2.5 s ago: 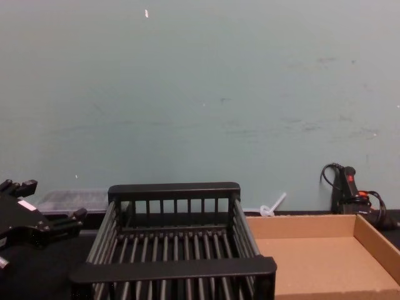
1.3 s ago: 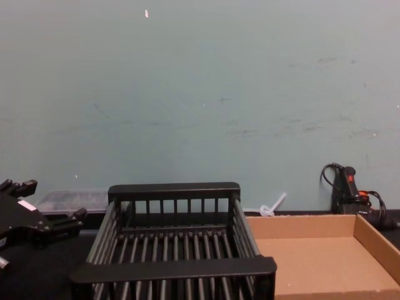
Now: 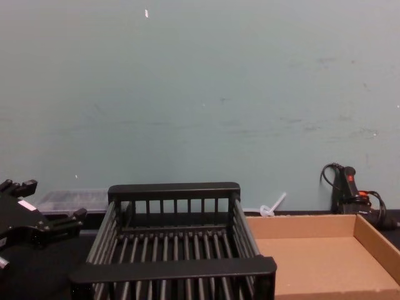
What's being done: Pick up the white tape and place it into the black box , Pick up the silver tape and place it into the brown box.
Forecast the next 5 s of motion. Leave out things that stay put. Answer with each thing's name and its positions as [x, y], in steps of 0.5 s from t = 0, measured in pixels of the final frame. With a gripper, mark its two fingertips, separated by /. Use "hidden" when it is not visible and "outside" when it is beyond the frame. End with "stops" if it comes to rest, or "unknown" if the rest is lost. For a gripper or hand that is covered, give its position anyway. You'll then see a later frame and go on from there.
white tape roll: hidden hidden hidden [377, 298] [349, 265] [321, 232] [275, 226] [230, 220] [216, 241] [211, 268] [210, 277]
right gripper: outside outside outside outside outside [336, 215]/[342, 211] [291, 209]/[298, 205] [247, 204]/[254, 199] [233, 204]/[245, 197] [226, 206]/[246, 196] [217, 210]/[252, 193]

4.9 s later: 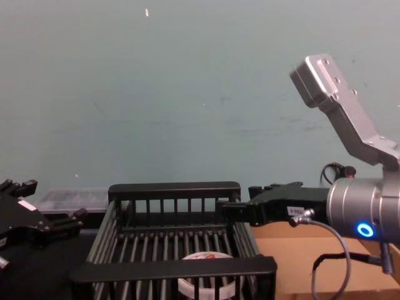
right gripper: [218, 209]/[251, 194] [214, 212]/[256, 192] [237, 209]/[281, 190] [286, 236]/[327, 210] [329, 278]/[363, 262] outside outside outside outside outside outside

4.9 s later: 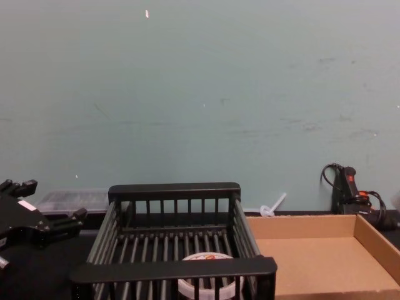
silver tape roll: hidden hidden hidden [356, 246] [355, 244] [355, 241] [351, 276] stops
right gripper: outside outside outside [359, 236]/[371, 230] [359, 234]/[370, 228] [359, 231]/[370, 225] [348, 234]/[379, 222] [341, 236]/[388, 219] [348, 211]/[396, 192] [364, 239]/[399, 217] [367, 241]/[399, 219]

